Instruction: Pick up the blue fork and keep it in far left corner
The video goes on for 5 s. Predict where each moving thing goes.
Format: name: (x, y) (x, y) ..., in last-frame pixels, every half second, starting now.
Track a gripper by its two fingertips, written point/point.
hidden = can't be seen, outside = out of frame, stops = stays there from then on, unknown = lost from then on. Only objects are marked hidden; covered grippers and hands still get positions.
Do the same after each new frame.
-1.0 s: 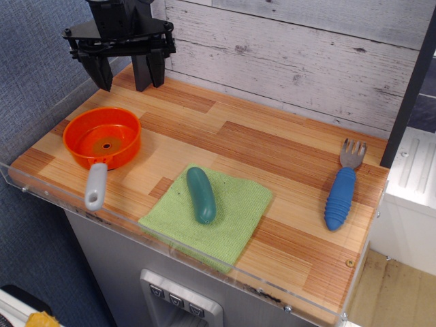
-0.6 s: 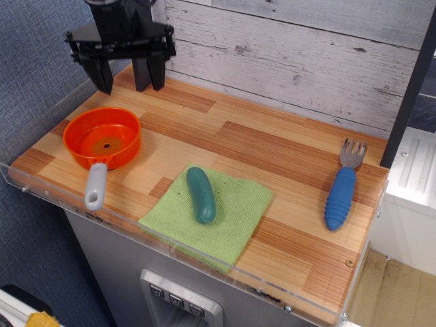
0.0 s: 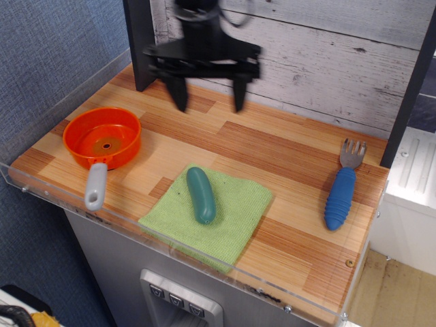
blue-handled fork: (343, 185) (343, 185) (343, 185) (343, 185) (343, 185) (337, 184) (331, 172) (301, 152) (260, 131) (216, 116) (183, 121)
black robot gripper: (183, 111)/(238, 112) (263, 154)/(320, 163) (294, 181)/(348, 195) (301, 188)/(355, 201) (308, 196)/(361, 208) (316, 196)/(350, 203) (313, 185)/(345, 191) (287, 167)/(316, 163) (255, 149)/(281, 135) (215, 133)/(236, 118) (184, 136)/(203, 121)

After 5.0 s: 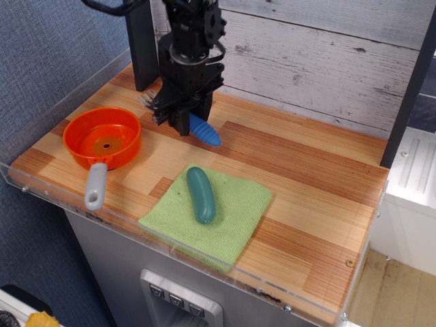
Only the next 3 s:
black robot gripper: (184, 136)/(203, 121) (180, 137)/(199, 122) (178, 136)/(198, 121) (172, 128)/(205, 110) (174, 104)/(213, 87) (175, 120)/(229, 113) (121, 151)/(185, 149)

